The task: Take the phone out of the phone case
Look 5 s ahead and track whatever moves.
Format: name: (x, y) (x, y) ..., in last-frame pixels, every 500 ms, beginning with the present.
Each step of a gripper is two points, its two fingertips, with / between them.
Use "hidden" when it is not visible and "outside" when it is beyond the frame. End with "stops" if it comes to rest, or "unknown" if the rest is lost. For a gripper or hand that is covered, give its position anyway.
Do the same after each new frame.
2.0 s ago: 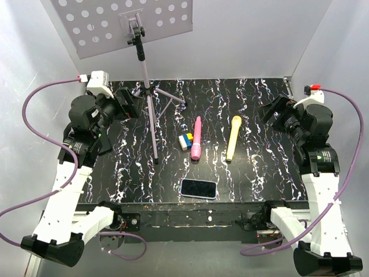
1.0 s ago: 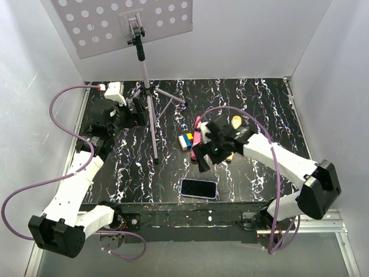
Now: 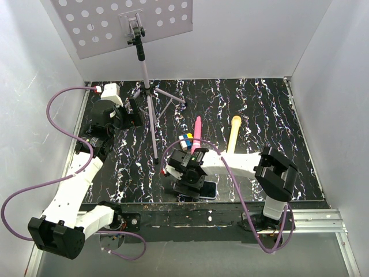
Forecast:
black smartphone: (198, 189) (198, 189) (198, 188) (199, 186) (199, 183) (198, 181) (180, 164) (153, 140) (152, 134) (165, 134) (173, 135)
lavender phone case: (198, 189) (198, 189) (198, 188) (199, 186) (199, 183) (198, 181) (180, 164) (153, 140) (152, 134) (165, 134) (173, 135)
robot's left gripper: (119, 115)/(142, 112) (120, 115)/(142, 112) (122, 118)/(143, 114) (142, 146)/(159, 139) (180, 171)/(190, 167) (192, 174)/(195, 173) (183, 162)/(185, 162) (147, 137)/(149, 136) (145, 137)/(146, 136) (160, 137)/(160, 137) (165, 140)/(166, 139)
robot's right gripper: (195, 198)/(200, 180) (193, 198)/(197, 181) (193, 197)/(197, 182) (195, 189)/(200, 173) (193, 185)/(199, 169) (193, 184)/(199, 168) (190, 178)/(199, 163) (197, 167)/(210, 160) (186, 156)/(194, 157) (178, 143)/(179, 146) (177, 138)/(177, 139)

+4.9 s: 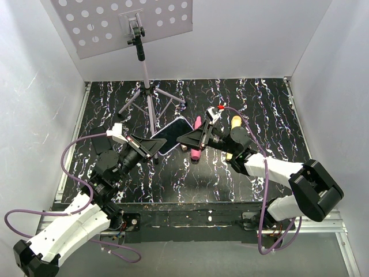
black smartphone: (172, 136) (178, 133) (188, 148) (191, 162) (187, 157) (183, 150) (186, 150) (186, 149) (185, 146) (176, 132) (175, 125)
lavender phone case: (172, 136) (178, 133) (188, 148) (191, 162) (187, 157) (183, 150) (186, 150) (186, 149) (185, 146) (176, 132) (175, 125)
robot's left gripper: (165, 140)/(165, 139) (162, 144)/(171, 137) (158, 135)/(177, 136) (189, 151)/(196, 153) (196, 154)/(197, 154) (179, 134)/(181, 134) (183, 136)/(185, 136) (185, 136)/(186, 136) (182, 134)/(183, 133) (167, 117)/(167, 116) (165, 114)/(165, 113)
robot's right gripper: (177, 138)/(177, 140) (182, 135)/(182, 136) (194, 149)/(194, 149) (197, 163)/(197, 162) (198, 167)/(197, 166) (194, 164)/(194, 161) (189, 160)/(188, 159) (187, 159)/(187, 159) (188, 155)/(189, 153) (182, 154)/(183, 152) (182, 149)/(181, 148)

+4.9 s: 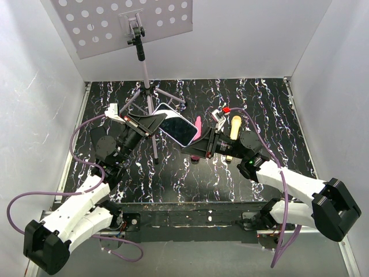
black smartphone: (175, 125) (175, 125) (176, 127) (173, 135) (173, 143) (175, 149) (175, 150) (175, 151) (171, 152) (171, 152) (166, 146)
lavender phone case: (175, 125) (175, 125) (176, 127) (173, 135) (173, 143) (175, 149) (175, 150) (175, 151) (171, 152) (171, 152) (166, 146)
robot's left gripper: (165, 113)/(165, 113) (165, 114)/(165, 113) (169, 119)/(168, 118) (166, 123)/(166, 122) (169, 130)/(169, 130) (171, 135)/(172, 135) (172, 135)/(173, 135) (175, 137)/(175, 137) (173, 136)/(173, 135) (172, 139)/(172, 138) (161, 131)/(162, 130)
robot's right gripper: (182, 149)/(181, 148) (181, 148)/(181, 148) (182, 151)/(182, 149) (183, 155)/(184, 153) (193, 167)/(195, 160) (191, 167)/(190, 163) (188, 169)/(187, 166) (186, 171)/(186, 171) (181, 171)/(181, 171) (184, 145)/(186, 141) (188, 156)/(192, 154)

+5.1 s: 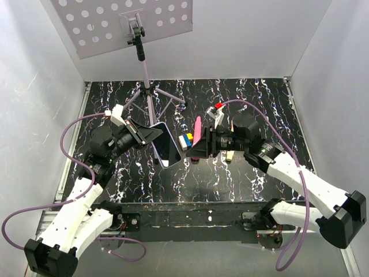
black smartphone: (165, 145) (167, 144) (168, 143) (170, 142) (170, 143) (170, 143) (170, 142) (170, 142) (170, 141) (171, 138) (174, 136)
lavender phone case: (165, 145) (167, 144) (168, 143) (170, 142) (170, 143) (170, 143) (170, 142) (170, 142) (170, 141) (171, 138) (174, 136)
robot's left gripper: (161, 131)/(162, 130) (163, 129)/(164, 128) (165, 128)/(165, 127) (165, 128)/(166, 127) (165, 128)/(166, 127) (166, 129)/(166, 128) (166, 128)/(167, 127) (167, 128)/(168, 127) (168, 127)/(168, 126) (173, 135)/(172, 135) (173, 145)/(171, 151)
robot's right gripper: (186, 154)/(189, 152) (181, 154)/(183, 154) (182, 156)/(184, 155) (183, 156)/(186, 155) (181, 153)/(183, 152) (183, 155)/(186, 154) (182, 153)/(184, 152) (180, 154)/(181, 154) (172, 151)/(172, 152) (175, 149)/(175, 149) (179, 147)/(179, 147)

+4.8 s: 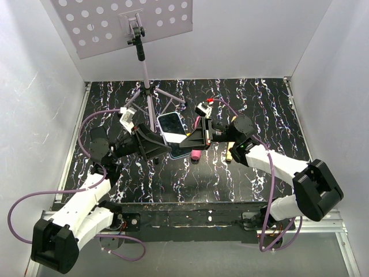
black smartphone: (174, 135) (175, 137) (175, 136) (173, 136) (197, 131) (201, 135) (204, 136) (207, 136) (211, 136) (231, 131) (251, 112)
lavender phone case: (174, 136) (174, 137) (174, 135) (170, 127) (130, 140) (137, 163) (141, 161) (144, 152) stops
robot's left gripper: (172, 142)/(171, 147) (173, 146)/(172, 152) (172, 148)/(172, 153) (168, 136)/(169, 137) (136, 148)/(137, 147) (142, 174)/(143, 172) (143, 158)/(144, 157) (146, 156)/(147, 156) (136, 161)/(146, 157) (113, 151)/(133, 143) (114, 144)/(133, 137)
robot's right gripper: (179, 146)/(179, 146) (180, 148)/(180, 148) (180, 149)/(180, 149) (177, 147)/(177, 147) (197, 142)/(197, 142) (203, 147)/(203, 147) (204, 148)/(204, 148) (207, 147)/(207, 147) (208, 149)/(208, 149) (227, 139)/(227, 139) (258, 114)/(258, 114)

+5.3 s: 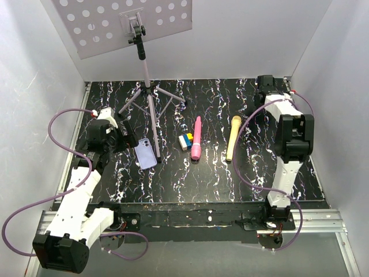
robot's left gripper: (117, 142)/(137, 137) (118, 142)/(138, 137) (118, 143)/(138, 138) (117, 143)/(137, 138) (116, 144)/(136, 138) (114, 145)/(134, 138) (99, 146)/(115, 132) (92, 144)/(110, 135) (91, 144)/(109, 137) (93, 143)/(105, 137) (95, 144)/(107, 136)
robot's right gripper: (258, 101)/(258, 101) (256, 97)/(256, 97) (254, 92)/(253, 104) (266, 97)/(268, 112) (268, 91)/(269, 105) (266, 91)/(269, 105) (240, 98)/(253, 108) (226, 107)/(238, 106) (223, 112)/(234, 110) (222, 112)/(233, 111) (220, 116)/(231, 117)

